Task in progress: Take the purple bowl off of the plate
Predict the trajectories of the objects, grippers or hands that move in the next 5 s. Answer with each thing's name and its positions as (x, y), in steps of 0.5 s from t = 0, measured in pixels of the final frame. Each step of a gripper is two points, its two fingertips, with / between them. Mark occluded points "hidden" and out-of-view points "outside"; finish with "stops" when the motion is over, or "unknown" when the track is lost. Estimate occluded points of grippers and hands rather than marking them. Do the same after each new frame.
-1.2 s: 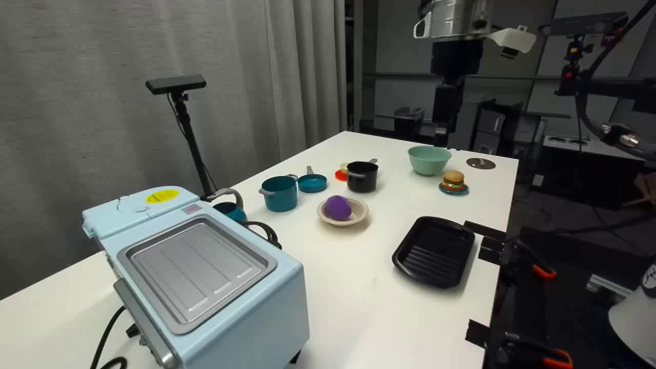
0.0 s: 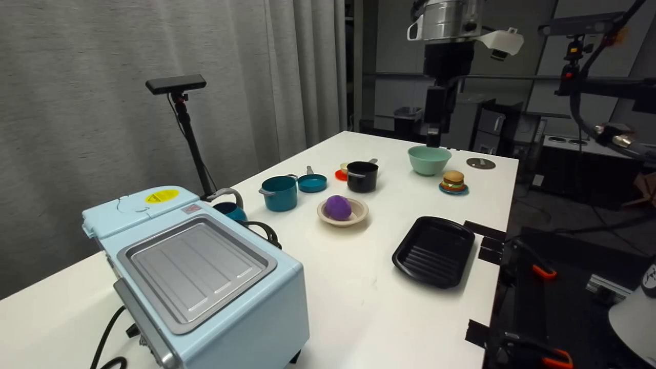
purple plush toy: (338, 208) (338, 208) (338, 208) (338, 208) (338, 208) (333, 199) (327, 183) (329, 183) (340, 208) (356, 240) (367, 252)
gripper: (442, 131)/(433, 144) (408, 134)/(394, 146) (374, 159)/(359, 172) (359, 181)/(344, 195) (351, 204)/(338, 219) (340, 206)/(334, 212) (334, 186)/(330, 189) (335, 180)/(332, 184) (344, 215)/(342, 219) (362, 243)/(360, 249) (376, 254)/(374, 261)

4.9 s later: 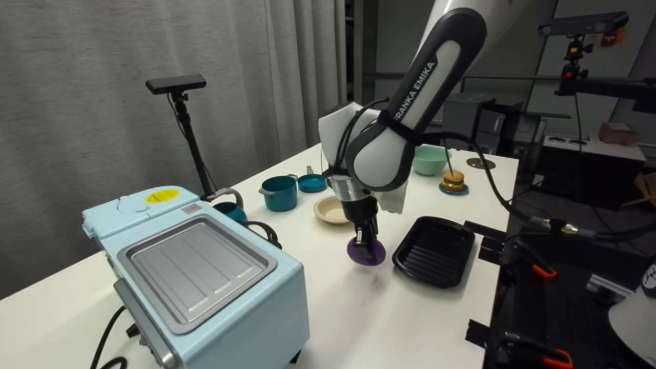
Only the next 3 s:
gripper: (372, 254)/(371, 260) (380, 243)/(377, 261) (377, 223)/(372, 247) (373, 195)/(369, 216) (376, 178)/(371, 196) stops

